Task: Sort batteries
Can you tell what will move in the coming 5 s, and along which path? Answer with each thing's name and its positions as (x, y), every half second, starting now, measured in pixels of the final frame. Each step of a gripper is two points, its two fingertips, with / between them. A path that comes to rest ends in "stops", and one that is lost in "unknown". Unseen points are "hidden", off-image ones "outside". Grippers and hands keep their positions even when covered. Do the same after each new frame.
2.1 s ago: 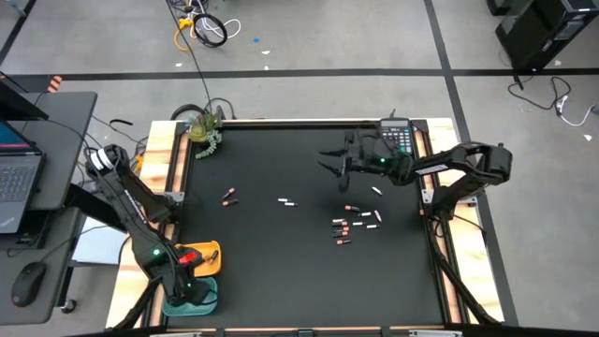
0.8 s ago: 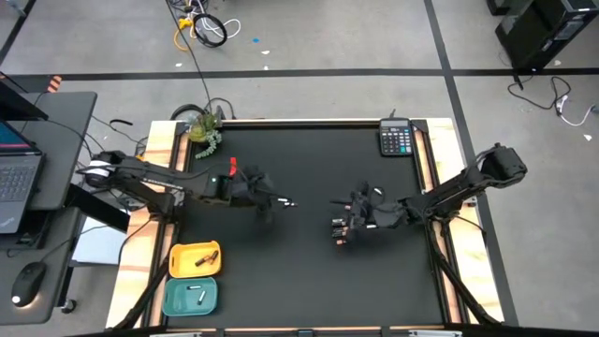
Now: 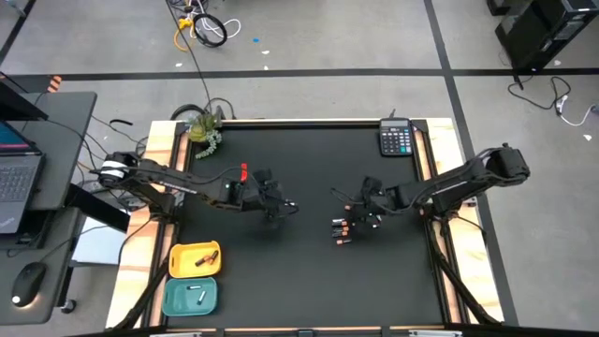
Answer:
black and copper battery: (352, 208) hidden (332, 197) (322, 193) (315, 188) (316, 188) (316, 186) (308, 185) (280, 189) hidden hidden
left gripper: (285, 197)/(280, 212) (285, 197)/(280, 212) (289, 191)/(285, 207) (294, 186)/(294, 199) (308, 186)/(312, 198) (317, 187)/(323, 200) (318, 185)/(322, 193) (310, 184)/(312, 188) (277, 194)/(277, 198) (247, 221)/(245, 226) (217, 249)/(213, 253)
right gripper: (351, 204)/(349, 213) (351, 205)/(350, 211) (336, 197)/(335, 203) (319, 190)/(317, 196) (311, 186)/(309, 192) (312, 185)/(310, 191) (312, 183)/(310, 189) (313, 179)/(310, 188) (323, 173)/(320, 183) (326, 165)/(322, 173) (328, 157)/(324, 164)

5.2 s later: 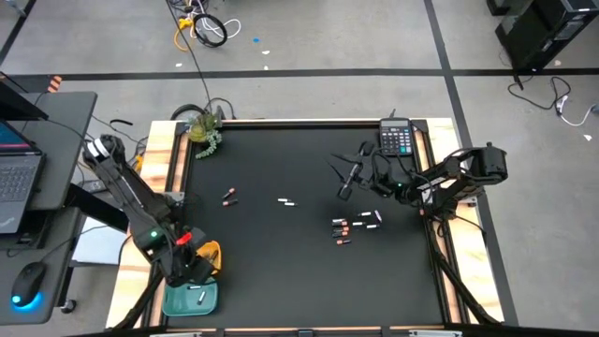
left gripper: (205, 260)/(200, 264) (206, 256)/(196, 262) (221, 242)/(208, 252) (237, 223)/(227, 232) (252, 204)/(247, 212) (254, 208)/(253, 213) (254, 208)/(253, 214) (254, 209)/(253, 214) (254, 216)/(252, 222) (254, 222)/(251, 227) (254, 222)/(251, 228)
right gripper: (329, 154)/(325, 160) (329, 161)/(328, 171) (344, 161)/(341, 170) (356, 169)/(354, 178) (366, 179)/(366, 188) (372, 186)/(373, 195) (371, 195)/(372, 205) (371, 203)/(372, 214) (370, 212)/(372, 224) stops

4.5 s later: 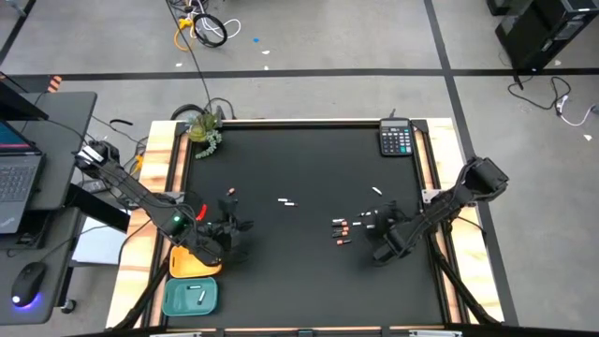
left gripper: (254, 222)/(251, 227) (254, 222)/(251, 228) (255, 223)/(252, 228) (254, 222)/(251, 228) (253, 221)/(250, 227) (253, 221)/(250, 227) (253, 222)/(250, 227) (254, 221)/(251, 227) (265, 223)/(262, 229) (275, 193)/(274, 208) (282, 198)/(282, 208)
right gripper: (365, 213)/(367, 226) (367, 212)/(369, 224) (370, 207)/(372, 219) (374, 198)/(377, 209) (376, 190)/(379, 201) (377, 190)/(381, 201) (376, 194)/(381, 205) (375, 195)/(380, 206) (373, 201)/(377, 212) (372, 212)/(373, 225) (357, 230)/(359, 243)

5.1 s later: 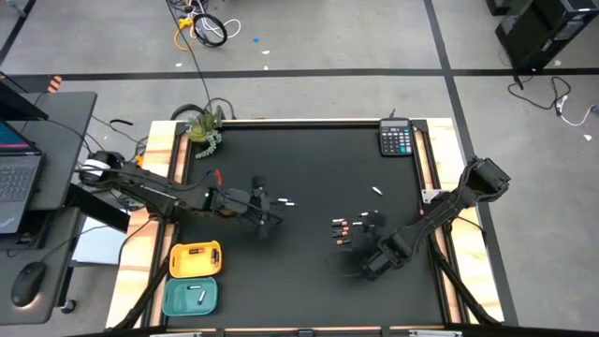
black and copper battery: (343, 242) (343, 242) (343, 243) (343, 243) (334, 241) (317, 236) (309, 230) (299, 228) (263, 228) hidden hidden
left gripper: (284, 201)/(283, 210) (285, 200)/(285, 204) (285, 200)/(285, 204) (286, 200)/(285, 204) (291, 211)/(289, 218) (300, 224)/(296, 238) (306, 224)/(303, 236) (300, 226)/(298, 231) (263, 226)/(261, 231) (226, 237)/(223, 242) (208, 241)/(201, 246)
right gripper: (353, 234)/(356, 247) (343, 237)/(344, 249) (343, 240)/(343, 248) (343, 241)/(343, 246) (334, 238)/(333, 244) (317, 233)/(316, 239) (309, 227)/(308, 233) (307, 222)/(307, 230) (313, 211)/(309, 221) (310, 182)/(306, 193) (303, 157)/(303, 168)

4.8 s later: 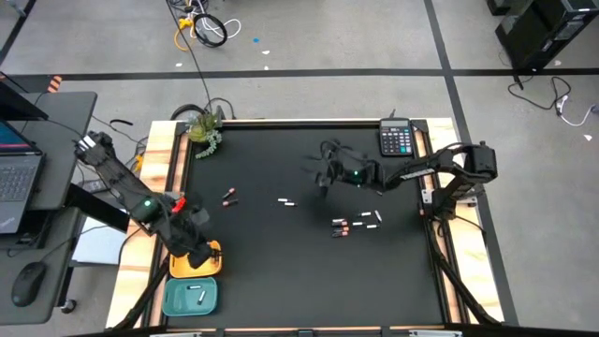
white battery: (284, 199) (284, 199) (284, 199) (284, 199) (284, 199) (283, 197) (278, 187) (274, 177) hidden hidden hidden
left gripper: (204, 248)/(199, 252) (213, 230)/(204, 238) (245, 197)/(240, 212) (277, 186)/(277, 204) (284, 194)/(280, 206) (283, 195)/(280, 201) (278, 184)/(275, 190) (273, 174)/(270, 179) (276, 173)/(272, 178) (279, 173)/(275, 176) (282, 172)/(277, 175)
right gripper: (304, 157)/(302, 168) (302, 157)/(303, 168) (308, 170)/(309, 180) (316, 193)/(317, 204) (308, 198)/(308, 209) (310, 198)/(310, 208) (310, 196)/(311, 207) (311, 195)/(313, 206) (313, 196)/(315, 208) (315, 198)/(317, 209) (317, 199)/(319, 211)

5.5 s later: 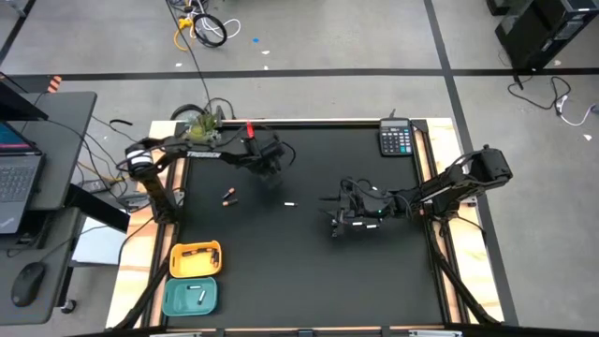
left gripper: (277, 171)/(272, 174) (282, 178)/(277, 181) (280, 181)/(275, 184) (276, 187)/(271, 190) (267, 200)/(262, 203) (239, 230)/(234, 233) (205, 279)/(200, 281) (196, 293)/(191, 296) (203, 287)/(191, 295) (215, 261)/(202, 271) (233, 230)/(222, 241)
right gripper: (318, 198)/(319, 210) (317, 207)/(318, 217) (317, 209)/(322, 221) (317, 210)/(323, 222) (319, 209)/(324, 221) (325, 205)/(328, 219) (323, 182)/(321, 193) (323, 176)/(320, 185) (321, 183)/(319, 192) (320, 193)/(319, 202) (338, 207)/(338, 219)

